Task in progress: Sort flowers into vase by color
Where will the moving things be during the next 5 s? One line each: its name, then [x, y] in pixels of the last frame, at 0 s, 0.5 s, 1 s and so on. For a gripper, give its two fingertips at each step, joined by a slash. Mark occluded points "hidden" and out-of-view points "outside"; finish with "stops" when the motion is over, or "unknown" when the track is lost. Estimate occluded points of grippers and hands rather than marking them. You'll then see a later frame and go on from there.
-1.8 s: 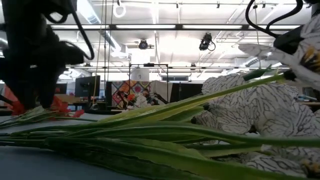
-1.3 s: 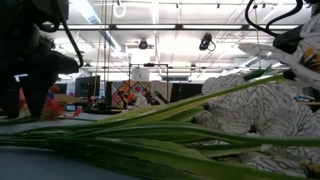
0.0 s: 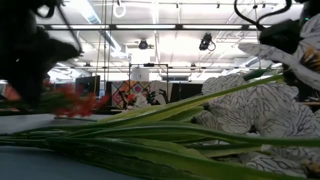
red-orange flower bunch: [64, 102] [132, 40] [155, 8] [161, 10] [169, 18] [177, 28] hidden hidden hidden hidden hidden
robot's left gripper: [34, 105]/[36, 104] [130, 34]/[131, 32] outside outside outside [189, 5]/[190, 2] [185, 20]/[188, 7] [186, 5]/outside outside outside outside
robot's right gripper: [290, 95]/[302, 101] [205, 30]/[209, 44] outside/[185, 1] outside outside/[180, 3] [179, 0]/[179, 5] [212, 20]/[212, 21] outside outside outside outside

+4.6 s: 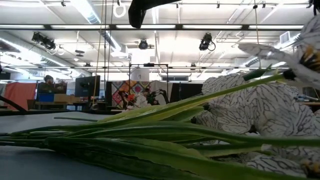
robot's left gripper: outside outside outside [182, 1]/outside [182, 12]/[187, 0] [183, 22]/[187, 11] [165, 64]/[170, 57] [147, 83]/[153, 77] [149, 78]/[153, 71] [136, 87]/[141, 80] [130, 91]/[137, 85]
robot's right gripper: outside outside outside outside outside outside outside outside/[284, 0] [231, 11]/[238, 22] [192, 47]/[199, 55] [186, 94]/[190, 97]

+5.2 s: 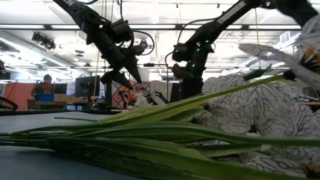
pinkish-red flower bunch: hidden hidden hidden [149, 68] [159, 21] [157, 10] [161, 13] [174, 19] [178, 23] hidden hidden
robot's left gripper: [133, 89]/[141, 83] [132, 89]/[141, 82] [131, 90]/[140, 83] [132, 63]/[138, 55] [152, 25]/[152, 14] [159, 11]/[158, 4] [160, 7]/[160, 7] [177, 5]/[176, 5] [180, 10]/[181, 4] [178, 22]/[182, 8] [175, 34]/[180, 21]
robot's right gripper: [184, 101]/[188, 102] [191, 116]/[192, 117] [191, 117]/[191, 117] [166, 76]/[166, 76] [160, 35]/[160, 35] [156, 17]/[156, 17] [168, 5]/[172, 15] outside outside outside outside

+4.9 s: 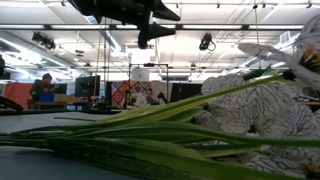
robot's left gripper: [176, 32]/[180, 19] [172, 41]/[178, 29] [172, 40]/[178, 28] [171, 41]/[177, 30] [171, 41]/[177, 30] [171, 42]/[177, 30] [168, 46]/[175, 35] [164, 54]/[171, 43] [138, 85]/[149, 78] [140, 84]/[151, 77] [137, 86]/[145, 78]
robot's right gripper: outside outside outside outside outside outside outside [315, 67]/[309, 80] [253, 56]/[255, 66] [216, 79]/[222, 87] [151, 92]/[161, 100]

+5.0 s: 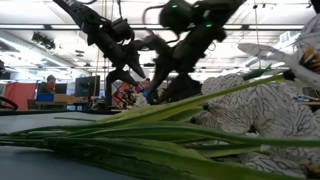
small white flower bunch: [141, 105] [138, 105] [133, 92] [140, 71] [150, 45] [158, 21] [161, 9] [159, 9] [158, 9] [162, 10] [173, 13]
robot's left gripper: [137, 86]/[145, 78] [128, 90]/[135, 84] [125, 87]/[131, 80] [122, 65]/[127, 58] [127, 47]/[132, 39] [142, 24]/[146, 15] [160, 18]/[162, 8] [161, 8]/[161, 7] [160, 8]/[160, 8] [162, 15]/[162, 14] [162, 16]/[162, 11]
robot's right gripper: [151, 92]/[161, 100] [139, 119]/[149, 124] [145, 96]/[147, 97] [151, 67]/[152, 68] [166, 57]/[166, 57] [159, 26]/[159, 26] [161, 12]/[161, 12] [159, 13]/[159, 14] [160, 14]/[159, 29] [158, 16]/[158, 21] [174, 32]/[175, 32]

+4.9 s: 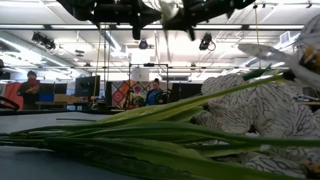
small white flower bunch: [166, 12] [199, 19] [232, 26] [242, 37] [245, 50] [248, 60] stops
large white veined flower bunch with long leaves: [215, 125] [215, 125] [215, 125] [215, 125] [215, 125] [215, 125] [215, 125] [215, 125] [215, 125] [214, 127] [208, 42]
robot's left gripper: [163, 16]/[163, 12] [162, 19]/[162, 13] [161, 21]/[162, 16] [160, 23]/[161, 17] [153, 50]/[155, 45] [149, 57]/[151, 52] [144, 60]/[142, 57] [120, 75]/[114, 71] [85, 98]/[55, 82] [42, 165]/[9, 171] [154, 55]/[154, 55]
robot's right gripper: [164, 26]/[165, 27] [216, 37]/[217, 37] [237, 43]/[238, 43] [243, 53]/[244, 54] [245, 67]/[255, 70] [264, 57]/[276, 60] [270, 47]/[281, 54] [270, 42]/[278, 50] [282, 43]/[287, 51] [289, 40]/[294, 48] [288, 37]/[293, 46]

